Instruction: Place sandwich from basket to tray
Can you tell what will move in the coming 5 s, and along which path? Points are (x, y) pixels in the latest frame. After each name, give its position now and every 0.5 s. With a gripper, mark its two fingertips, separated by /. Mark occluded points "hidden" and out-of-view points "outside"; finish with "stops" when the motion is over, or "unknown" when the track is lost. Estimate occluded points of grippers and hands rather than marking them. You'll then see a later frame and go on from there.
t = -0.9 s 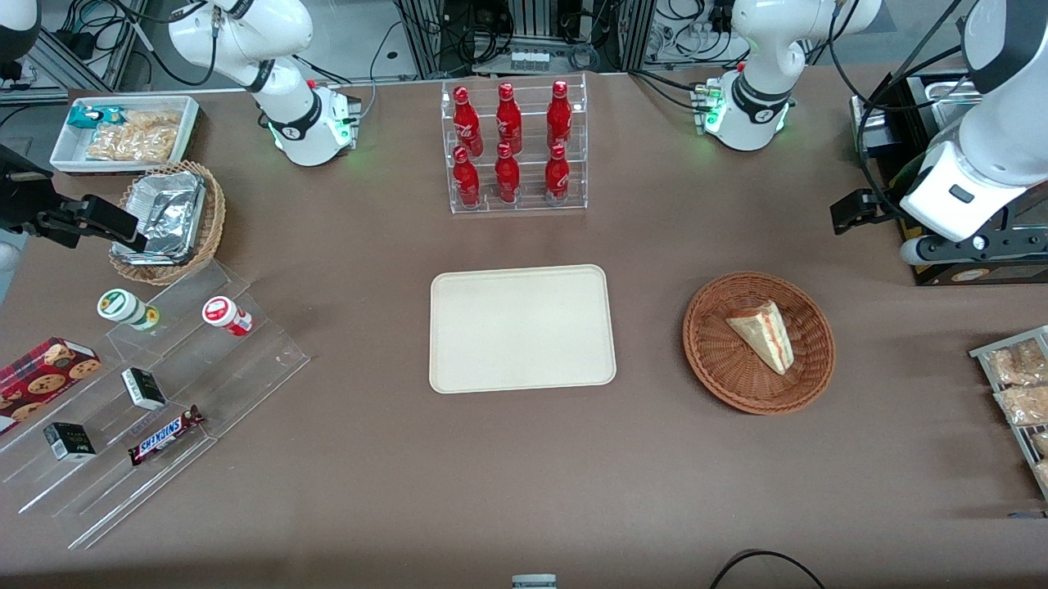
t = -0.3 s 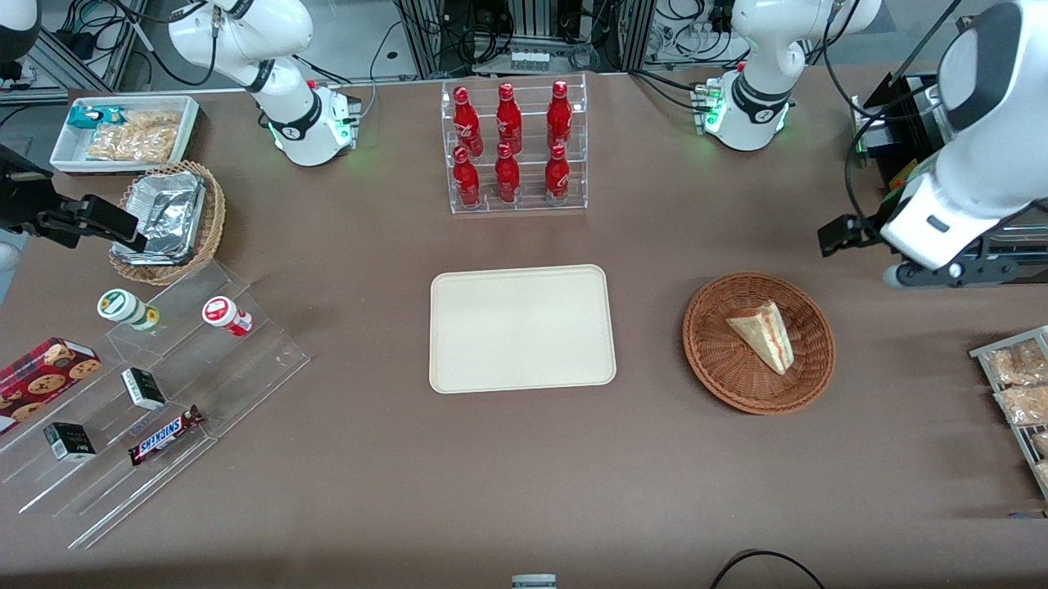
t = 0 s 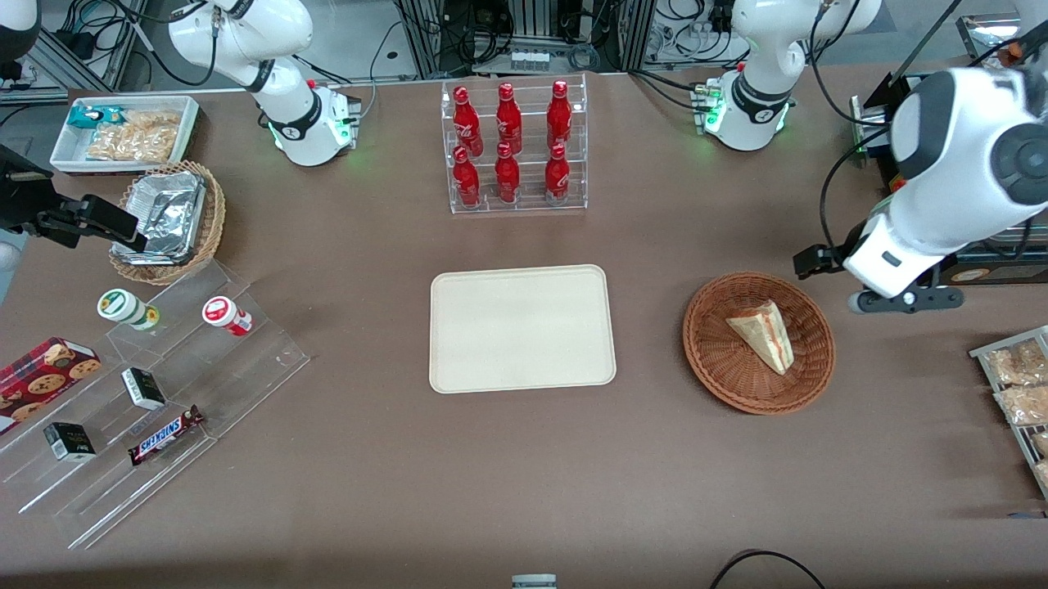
triangular sandwich: (763, 335) (763, 335) (763, 335) (763, 335) (763, 332) (729, 332) (647, 337) (578, 335) (530, 335) (521, 339) (519, 339)
gripper: (802, 275)/(859, 271) (765, 302)/(813, 298) (755, 322)/(790, 299) (747, 333)/(773, 307) (759, 319)/(767, 313) (726, 312)/(732, 309) (644, 310)/(651, 309) (561, 310)/(568, 309) (525, 315)/(532, 314) (515, 319)/(525, 317) (502, 315)/(544, 308)

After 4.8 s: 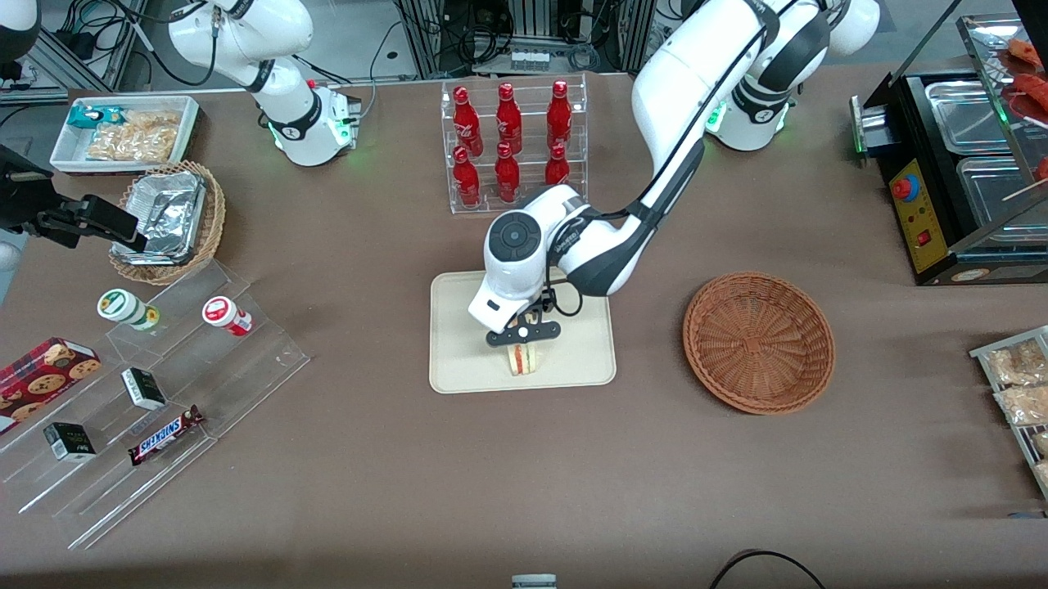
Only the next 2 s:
gripper: (502, 321)/(533, 316) (541, 315)/(589, 301) (640, 334)/(690, 320) (745, 291)/(802, 286) (835, 245)/(898, 247)

